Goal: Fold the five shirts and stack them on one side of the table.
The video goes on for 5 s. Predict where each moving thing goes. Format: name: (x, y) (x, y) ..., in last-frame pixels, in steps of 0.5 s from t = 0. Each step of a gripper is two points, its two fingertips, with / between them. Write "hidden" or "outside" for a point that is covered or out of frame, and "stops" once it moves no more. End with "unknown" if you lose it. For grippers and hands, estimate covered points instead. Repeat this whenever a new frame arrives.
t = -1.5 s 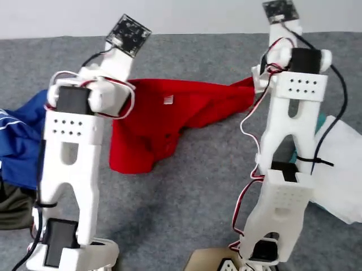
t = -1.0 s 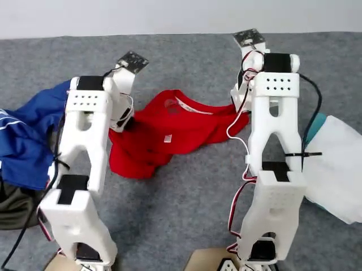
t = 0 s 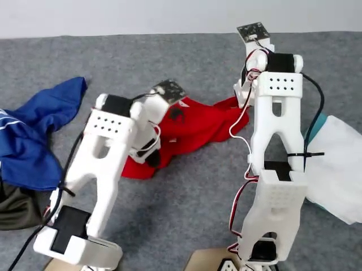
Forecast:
red T-shirt: (169, 132) (170, 132) (171, 132) (168, 126) (164, 114) (166, 98) (176, 106) (176, 143) (169, 169) (164, 178) (164, 178)
left gripper: (131, 155)/(154, 165) (133, 150)/(149, 156) (135, 144)/(143, 147) (121, 122)/(128, 125) (93, 91)/(101, 96) (55, 56)/(64, 64) (30, 53)/(41, 66) (55, 101)/(64, 109) (77, 149)/(85, 153) (80, 171)/(87, 174) (80, 171)/(87, 174)
right gripper: (243, 105)/(249, 104) (243, 106)/(249, 104) (243, 106)/(249, 105) (252, 97)/(259, 96) (269, 79)/(277, 78) (296, 53)/(307, 50) (328, 42)/(341, 35) (304, 66)/(323, 61) (246, 97)/(266, 94) (201, 114)/(217, 110) (178, 121)/(190, 116)

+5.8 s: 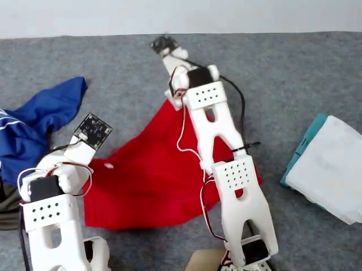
red T-shirt: (167, 175) (157, 151) (176, 95) (185, 124) (188, 156) (186, 149) (183, 146) (183, 142) (182, 138) (181, 139) (182, 147)
left gripper: (81, 170)/(88, 173) (63, 117)/(71, 121) (58, 40)/(68, 53) (18, 54)/(32, 71) (33, 77)/(45, 92) (89, 71)/(93, 82) (97, 67)/(103, 76) (98, 76)/(103, 84) (98, 86)/(104, 92) (96, 105)/(102, 110) (89, 139)/(96, 142)
right gripper: (177, 104)/(183, 102) (208, 69)/(215, 66) (267, 14)/(278, 9) (331, 71)/(341, 65) (318, 101)/(325, 95) (251, 64)/(259, 60) (238, 61)/(245, 59) (241, 67)/(249, 64) (245, 72)/(252, 70) (245, 93)/(252, 90) (241, 136)/(248, 134)

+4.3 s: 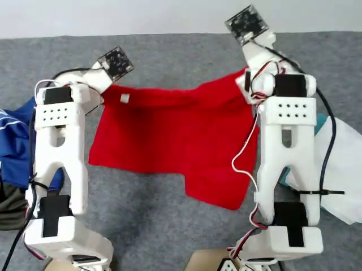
red T-shirt: (181, 135) (182, 144) (182, 149) stops
left gripper: (98, 91)/(104, 97) (92, 125)/(98, 129) (88, 144)/(96, 147) (84, 129)/(93, 133) (69, 111)/(85, 120) (70, 106)/(87, 114) (71, 105)/(86, 111) (71, 104)/(86, 109) (89, 108)/(105, 112) (95, 113)/(112, 116) (83, 104)/(98, 106)
right gripper: (247, 75)/(254, 73) (243, 119)/(250, 116) (241, 145)/(248, 142) (239, 128)/(252, 124) (232, 119)/(247, 115) (227, 119)/(241, 115) (238, 117)/(252, 116) (251, 114)/(264, 114) (238, 113)/(252, 112) (232, 120)/(246, 119) (243, 118)/(256, 117)

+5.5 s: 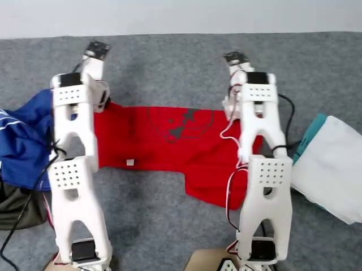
left gripper: (90, 105)/(107, 107) (76, 103)/(91, 105) (82, 102)/(97, 104) (87, 101)/(102, 102) (108, 108)/(124, 112) (140, 122)/(155, 130) (172, 135)/(187, 147) (192, 160)/(204, 176) (193, 168)/(202, 184) (193, 170)/(201, 182) (194, 177)/(199, 185)
right gripper: (231, 118)/(245, 117) (241, 113)/(255, 113) (243, 113)/(256, 113) (244, 112)/(258, 113) (265, 115)/(278, 116) (299, 120)/(311, 122) (333, 125)/(343, 128) (343, 145)/(353, 148) (340, 149)/(350, 150) stops

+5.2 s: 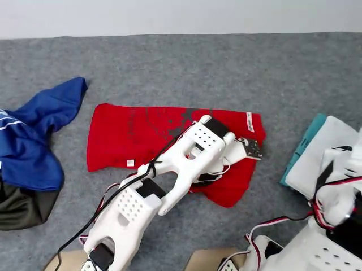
red T-shirt: (182, 147) (184, 151) (184, 154) stops
left gripper: (194, 180)/(197, 186) (205, 186)/(208, 192) (206, 187)/(212, 197) (197, 172)/(205, 187) (171, 167)/(181, 179) (146, 162)/(157, 170) (135, 162)/(147, 170) (123, 149)/(136, 157) (106, 129)/(120, 134) (108, 122)/(122, 126) (161, 140)/(174, 148)

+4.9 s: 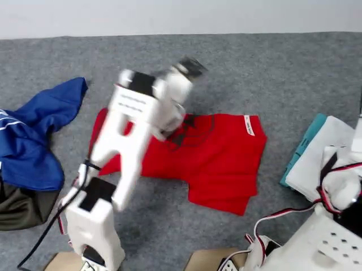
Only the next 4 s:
left gripper: (149, 132)/(163, 139) (211, 170)/(220, 184) (223, 181)/(230, 197) (233, 180)/(239, 195) (235, 187)/(241, 200) (235, 187)/(239, 194) (237, 192)/(242, 199) stops

